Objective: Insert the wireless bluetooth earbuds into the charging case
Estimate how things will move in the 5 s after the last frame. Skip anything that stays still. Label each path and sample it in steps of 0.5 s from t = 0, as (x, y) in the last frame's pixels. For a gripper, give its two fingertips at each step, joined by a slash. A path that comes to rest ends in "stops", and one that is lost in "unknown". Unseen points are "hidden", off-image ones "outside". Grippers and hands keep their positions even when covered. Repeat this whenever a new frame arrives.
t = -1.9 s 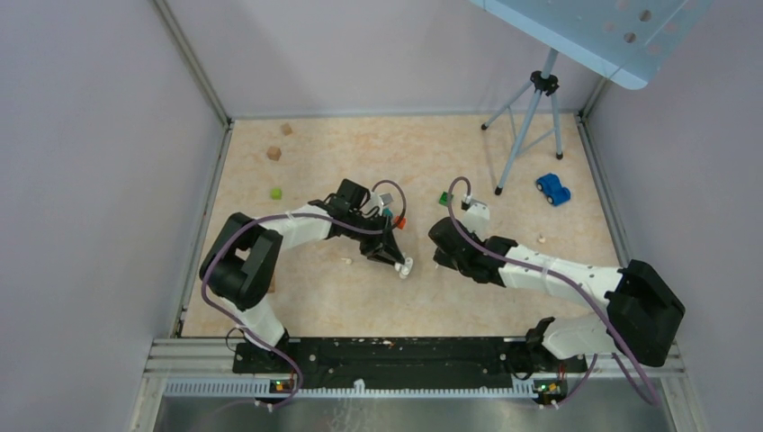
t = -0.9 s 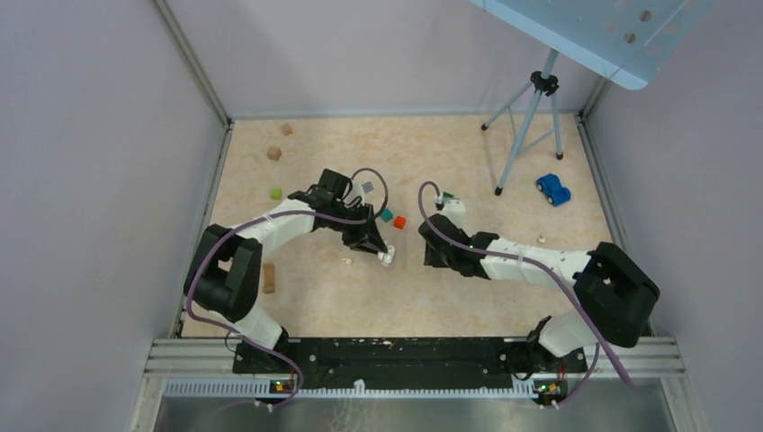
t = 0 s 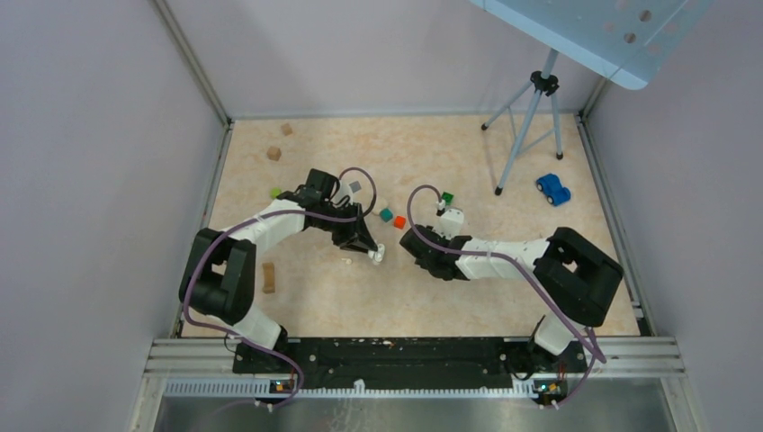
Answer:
robot's right gripper: (424, 255)/(432, 257) (427, 255)/(431, 256) (420, 252)/(423, 253) (398, 255)/(401, 254) (393, 260)/(396, 259) stops

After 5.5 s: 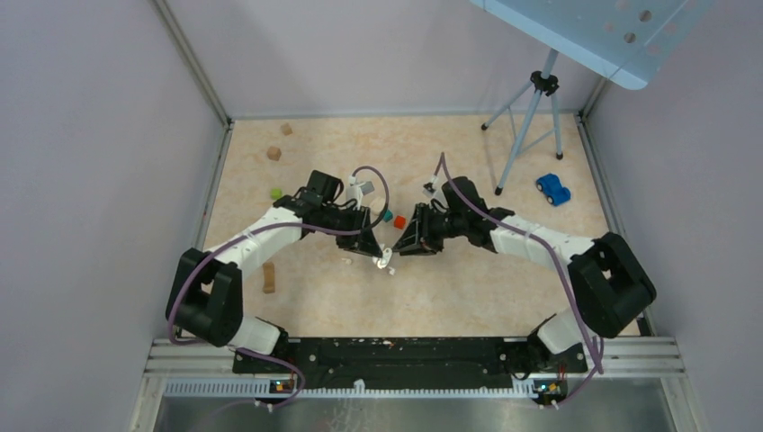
white charging case: (383, 258) (368, 250) (349, 237) (346, 235) (346, 236) (346, 237) (347, 238) (354, 243) (366, 250) stops
white earbud: (391, 271) hidden hidden hidden hidden hidden hidden hidden (402, 273) (411, 274) hidden
robot's left gripper: (378, 254)/(382, 255) (353, 243)/(358, 241) (339, 234)/(344, 232) (339, 235)/(344, 232) (339, 236)/(344, 233) (340, 236)/(345, 234) (340, 237)/(345, 235) (342, 239)/(347, 237) (358, 248)/(362, 247) stops
robot's right gripper: (394, 249)/(399, 252) (411, 268)/(432, 268) (393, 282)/(410, 271) (392, 269)/(403, 263) (393, 262)/(401, 259) (391, 263)/(399, 260) (392, 267)/(402, 262) (396, 266)/(399, 264) (401, 265)/(403, 264) (407, 267)/(412, 266) (413, 268)/(427, 265)

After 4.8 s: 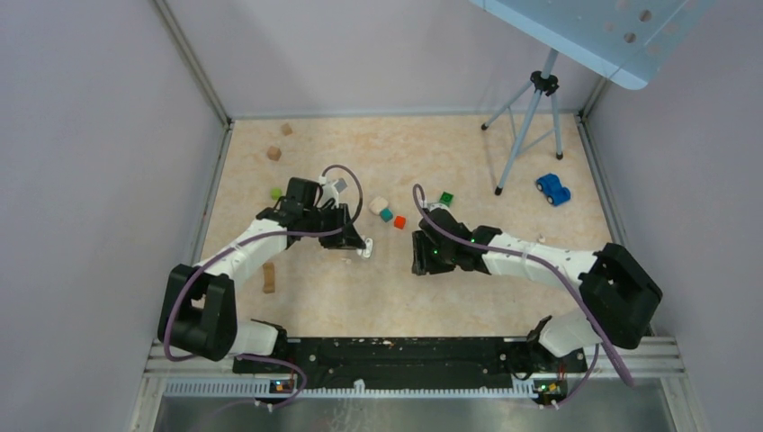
white charging case: (365, 247) (365, 247) (365, 248) (368, 248) (374, 248) stops
white earbud: (416, 274) hidden (417, 267) hidden hidden hidden hidden hidden (383, 247) stops
robot's left gripper: (360, 246)/(364, 245) (359, 247)/(364, 246) (359, 247)/(364, 246) (359, 247)/(364, 246) (369, 246)/(373, 244) stops
robot's right gripper: (414, 270)/(426, 268) (410, 265)/(422, 262) (412, 262)/(419, 260) (413, 250)/(417, 249) (388, 223)/(392, 222) (382, 219)/(386, 218) (381, 225)/(384, 224) (383, 231)/(387, 229) (383, 235)/(387, 234) (378, 241)/(394, 236) (386, 228)/(396, 225)

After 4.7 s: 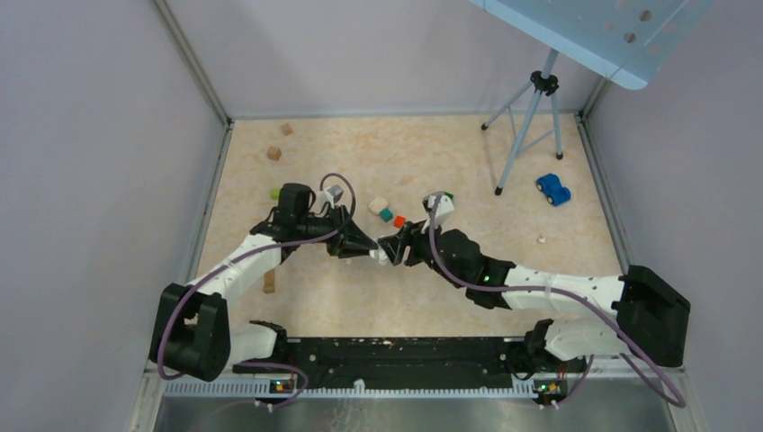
robot's right gripper: (380, 239)/(396, 233) (394, 224)/(399, 224) (379, 234)/(381, 234) (377, 238)/(377, 238) (379, 244)/(383, 243) (384, 237)/(393, 229) (371, 237)/(378, 229) stops

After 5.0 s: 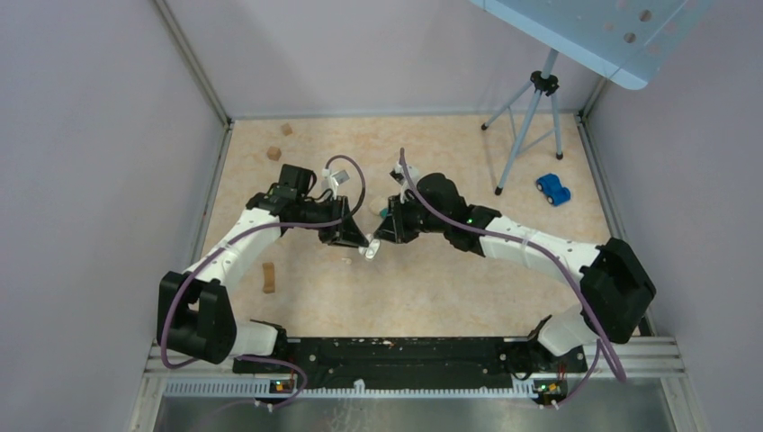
white charging case: (371, 248) (369, 248) (366, 248) (371, 237) (364, 204) (354, 215) stops
white earbud: (376, 245) (373, 244) (371, 246) (375, 233) (367, 200) (357, 213) hidden hidden hidden hidden hidden
robot's left gripper: (364, 244)/(367, 243) (362, 242)/(366, 241) (362, 242)/(365, 241) (365, 235)/(368, 234) (359, 200)/(362, 198) (347, 215)/(351, 212) (325, 212)/(342, 204) (297, 237)/(320, 229) (293, 254)/(317, 243) (296, 254)/(319, 244) (302, 253)/(324, 243)
robot's right gripper: (375, 235)/(377, 234) (376, 237)/(376, 237) (370, 238)/(370, 238) (405, 238)/(414, 239) (431, 244)/(442, 245) (435, 249)/(447, 250) (433, 251)/(448, 252) (397, 227)/(416, 221) (369, 218)/(391, 206) (374, 218)/(393, 205) (373, 212)/(385, 202)

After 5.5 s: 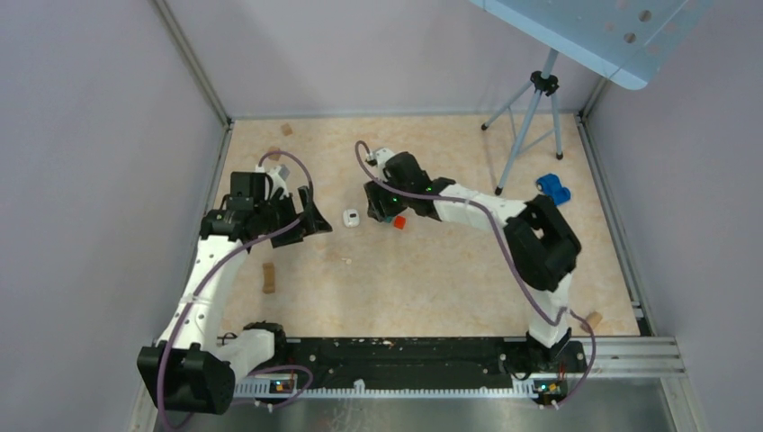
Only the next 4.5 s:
beige charging case: hidden (392, 237) (404, 255) (401, 260) (396, 264) (395, 266) (399, 259) hidden hidden hidden
robot's left gripper: (304, 238)/(330, 228) (338, 244)/(359, 238) (372, 253)/(388, 242) (388, 256)/(400, 247) (394, 266)/(402, 259) (398, 266)/(401, 263) (397, 259)/(401, 255) (394, 253)/(398, 248) stops
robot's right gripper: (370, 213)/(383, 205) (397, 258)/(407, 253) (401, 262)/(410, 256) (397, 266)/(407, 261) (394, 270)/(404, 264) (393, 271)/(406, 263) (401, 268)/(423, 252) (388, 277)/(408, 256) (391, 260)/(401, 249) (394, 256)/(397, 253)

